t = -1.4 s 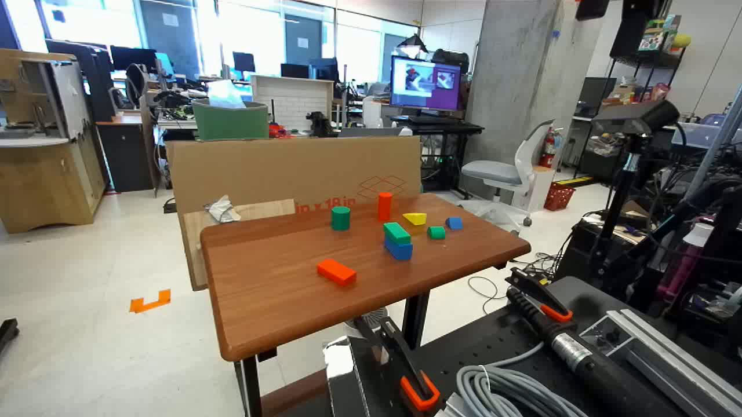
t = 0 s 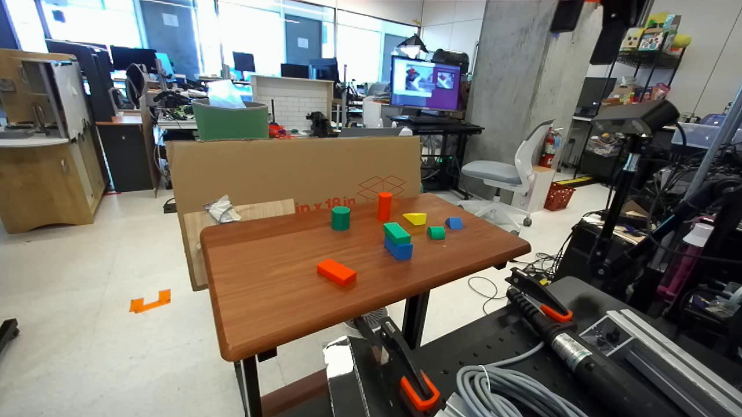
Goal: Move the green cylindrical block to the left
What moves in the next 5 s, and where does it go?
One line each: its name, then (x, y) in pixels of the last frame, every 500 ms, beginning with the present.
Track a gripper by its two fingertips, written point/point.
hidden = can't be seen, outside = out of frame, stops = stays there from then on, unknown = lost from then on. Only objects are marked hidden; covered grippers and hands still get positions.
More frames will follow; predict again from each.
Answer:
gripper: (602, 62)/(565, 34) (509, 89)/(465, 78) (440, 100)/(393, 94) (402, 112)/(357, 108) (385, 133)/(342, 132) (371, 157)/(331, 159) (366, 183)/(327, 188) (367, 196)/(330, 203) (362, 209)/(325, 217) (353, 213)/(331, 220) (349, 208)/(333, 213)

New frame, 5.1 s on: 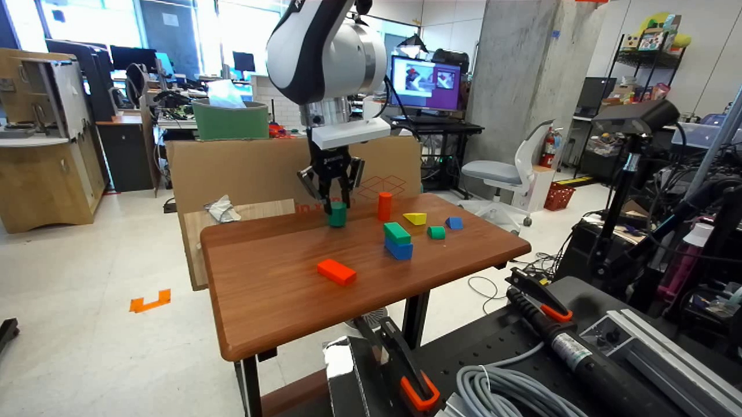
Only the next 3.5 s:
large green cylindrical block: (336, 214) (329, 227) (321, 239) (314, 249) stops
gripper: (346, 207)/(330, 213) (314, 213)/(296, 220) (319, 233)/(301, 242) (323, 239)/(306, 249) (316, 236)/(299, 246) (320, 238)/(300, 251) (322, 218)/(285, 239) (315, 164)/(263, 169)

